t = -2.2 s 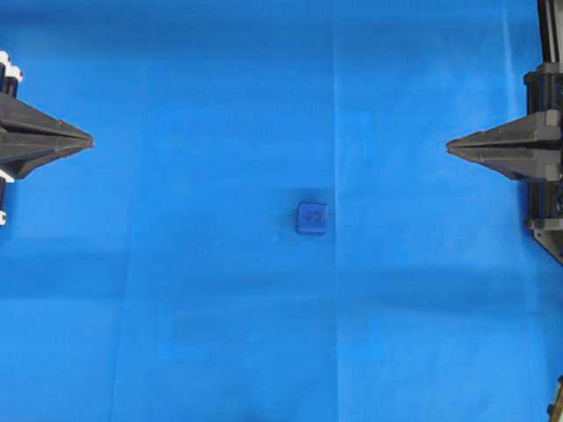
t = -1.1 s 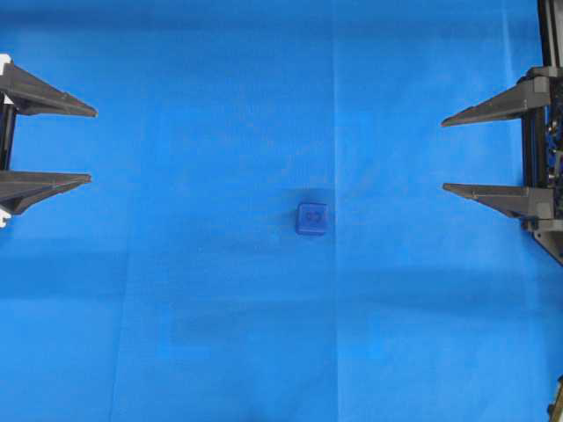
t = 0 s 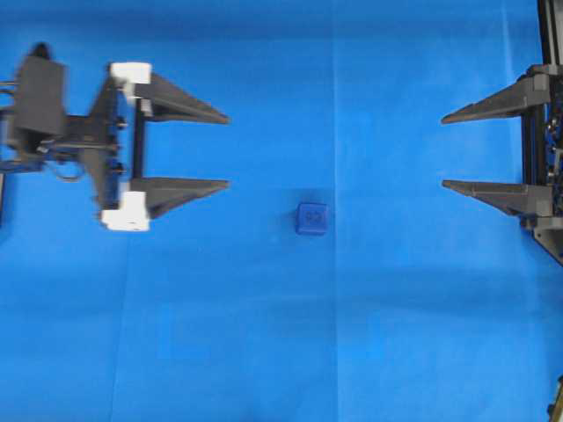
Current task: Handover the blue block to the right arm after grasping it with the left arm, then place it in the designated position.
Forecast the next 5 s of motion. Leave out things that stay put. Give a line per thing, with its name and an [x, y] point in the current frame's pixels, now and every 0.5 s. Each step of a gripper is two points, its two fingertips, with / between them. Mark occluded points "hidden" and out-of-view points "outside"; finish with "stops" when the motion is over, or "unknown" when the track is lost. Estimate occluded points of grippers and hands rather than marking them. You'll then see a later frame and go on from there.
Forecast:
robot's left gripper: [221, 113]/[217, 191] [317, 108]/[319, 185] [336, 107]/[339, 183] [346, 144]/[348, 214] [332, 162]/[331, 231] [332, 161]/[331, 230] [332, 162]/[331, 231] [332, 161]/[331, 230] [329, 169]/[329, 235] [321, 191]/[320, 250] [319, 199]/[319, 254]

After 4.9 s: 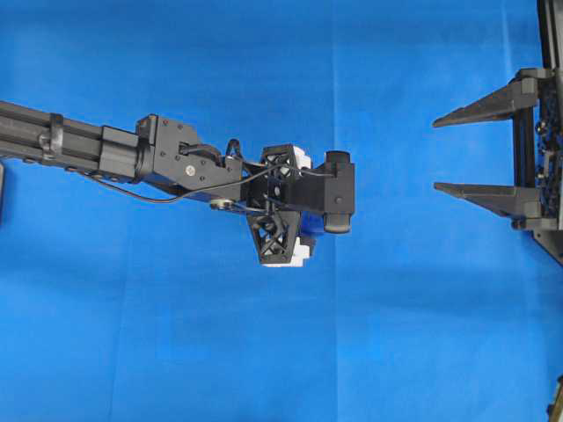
blue block: [311, 219] [311, 219] [309, 217] [308, 201] [311, 184] [311, 177] [311, 170] [311, 168] [311, 168] [305, 164] [287, 155]
robot's left gripper: [319, 199]/[318, 255] [318, 212]/[318, 241] [316, 211]/[316, 241] [316, 191]/[315, 225] [322, 172]/[320, 211] [321, 159]/[319, 201] [321, 159]/[318, 201] [321, 158]/[318, 200] [321, 158]/[319, 199] [320, 157]/[317, 199] [295, 141]/[293, 184]

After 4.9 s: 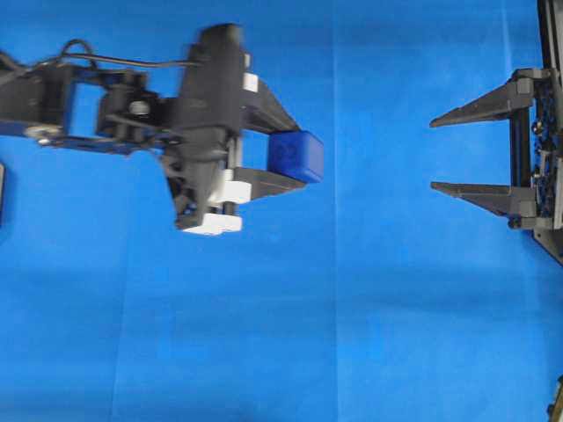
blue block: [296, 156] [266, 151] stops
robot's left gripper: [304, 145]/[302, 188] [274, 135]/[271, 179] stops
robot's right gripper: [440, 194]/[435, 117] [440, 194]/[435, 117] [441, 192]/[437, 112] [442, 189]/[445, 104] [435, 196]/[444, 146] [433, 200]/[442, 162] [433, 201]/[442, 163] [433, 200]/[441, 162] [419, 199]/[425, 161] [342, 196]/[333, 156] [277, 189]/[256, 150]

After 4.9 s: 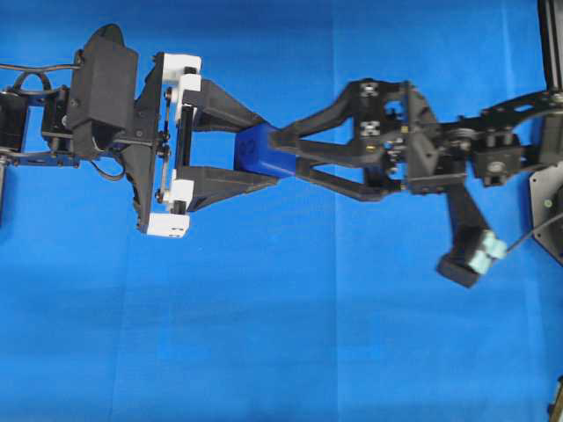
blue block: [265, 150] [264, 150] [264, 149] [264, 145] [264, 144] [284, 140] [324, 138] [363, 137] [365, 139] [373, 141] [380, 136]
robot's left gripper: [274, 136]/[271, 179] [271, 136]/[269, 179] [271, 135]/[269, 179] [270, 135]/[268, 179] [270, 128]/[267, 187] [271, 120]/[266, 202] [254, 117]/[248, 201] [233, 113]/[226, 197] stops
robot's right gripper: [290, 190]/[272, 150] [256, 185]/[232, 145] [253, 173]/[236, 146] [252, 165]/[239, 144] [252, 163]/[239, 142] [253, 160]/[241, 138] [317, 156]/[310, 131] [346, 157]/[342, 132] [348, 160]/[343, 125] [355, 170]/[353, 123] [363, 165]/[364, 120]

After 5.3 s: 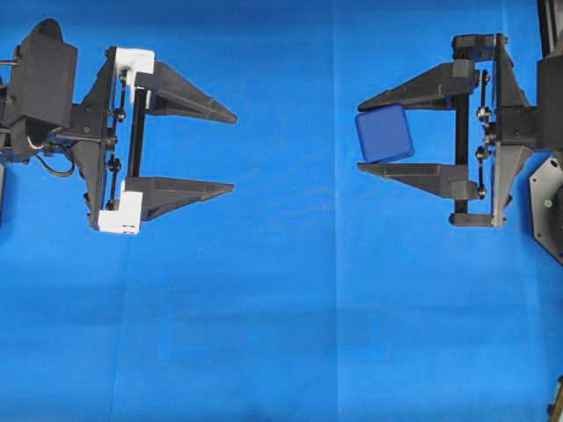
blue block: [384, 134] [385, 131] [386, 128] [390, 133] [405, 155] [413, 163] [406, 167] [368, 189] [343, 199] [318, 210] [297, 218]
robot's right gripper: [364, 164]/[364, 119] [364, 160]/[366, 116] [364, 156]/[367, 113] [365, 160]/[368, 117] [384, 183]/[390, 145] [391, 186]/[397, 148] [388, 189]/[394, 151] [346, 215]/[350, 181] [312, 234]/[315, 205] [293, 235]/[297, 208] [287, 242]/[290, 216]

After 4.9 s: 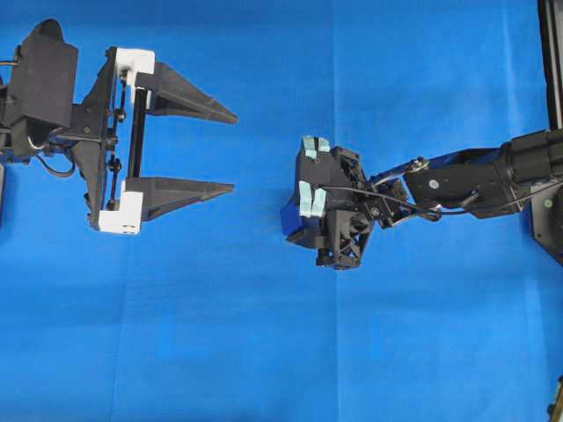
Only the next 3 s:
blue block: [297, 218] [292, 219] [286, 220] stops
robot's right gripper: [288, 242]/[291, 216] [285, 244]/[287, 218] [275, 252]/[280, 208] [276, 246]/[281, 205] [302, 222]/[309, 175] [356, 195]/[362, 140] [383, 176]/[390, 119]

